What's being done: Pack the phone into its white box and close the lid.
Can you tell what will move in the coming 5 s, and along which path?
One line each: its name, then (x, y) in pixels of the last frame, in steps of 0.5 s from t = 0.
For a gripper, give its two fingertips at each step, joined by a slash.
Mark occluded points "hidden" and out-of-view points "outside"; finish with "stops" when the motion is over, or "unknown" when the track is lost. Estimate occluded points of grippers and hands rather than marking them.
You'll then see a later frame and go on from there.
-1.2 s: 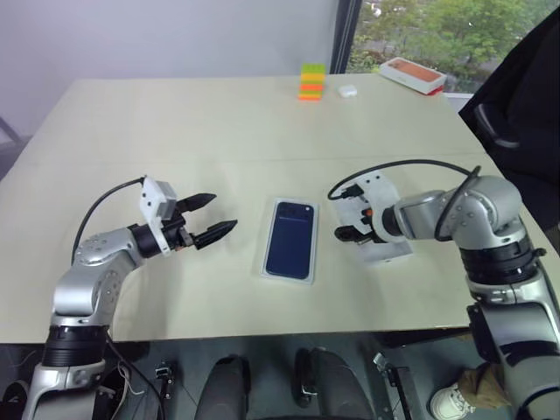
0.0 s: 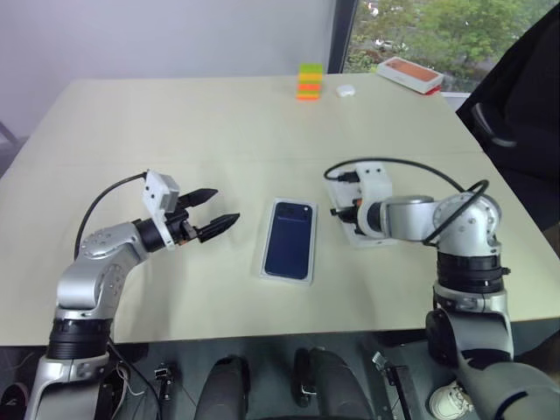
white box lid with phone picture: (361, 208) (319, 200) (271, 206) (248, 209) (255, 211) (258, 217) (268, 224) (280, 232) (281, 233) (283, 233) (293, 234)
white box base holding blue phone: (290, 241) (290, 241) (290, 241) (290, 241) (293, 241) (297, 242) (297, 243) (297, 243) (299, 243) stops
left gripper: (218, 191)/(240, 214) (210, 189)/(232, 209) (201, 186)/(223, 203) (203, 192)/(224, 208) (221, 203)/(239, 216) (242, 205)/(247, 210) (258, 210)/(259, 212) (272, 214)/(274, 217) (252, 212)/(253, 215) (242, 217)/(243, 220) (266, 232)/(267, 234)
right gripper: (331, 212)/(335, 211) (298, 195)/(301, 196) (257, 195)/(260, 197) (240, 195)/(242, 198) (248, 202)/(250, 205) (251, 209)/(253, 211) (281, 203)/(283, 204) (318, 195)/(320, 194) (321, 209)/(323, 208) (316, 218)/(318, 216) (321, 224)/(322, 222)

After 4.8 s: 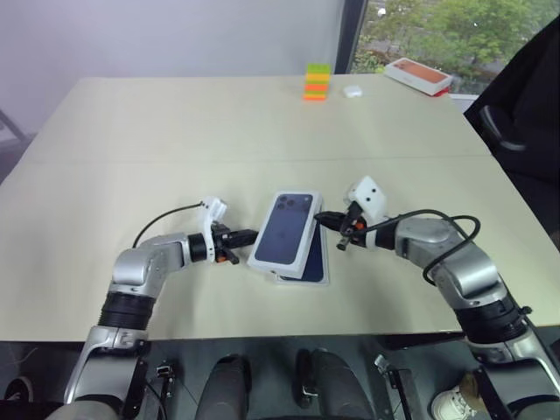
white box lid with phone picture: (285, 233) (305, 235) (300, 238) (302, 238) (306, 238) stops
left gripper: (258, 232)/(259, 234) (277, 232)/(278, 234) (271, 241)/(272, 243) (273, 244)/(273, 247) (276, 244)/(276, 247) (281, 228)/(281, 231) (292, 193)/(293, 196) (281, 210)/(282, 213) (270, 227)/(271, 229) (215, 208)/(228, 224) (164, 208)/(185, 231)
right gripper: (314, 217)/(315, 215) (332, 234)/(333, 233) (325, 238)/(326, 236) (327, 238)/(327, 235) (330, 240)/(331, 237) (326, 228)/(328, 226) (320, 198)/(322, 196) (317, 210)/(319, 207) (314, 222)/(316, 217) (335, 225)/(343, 203) (358, 232)/(367, 202)

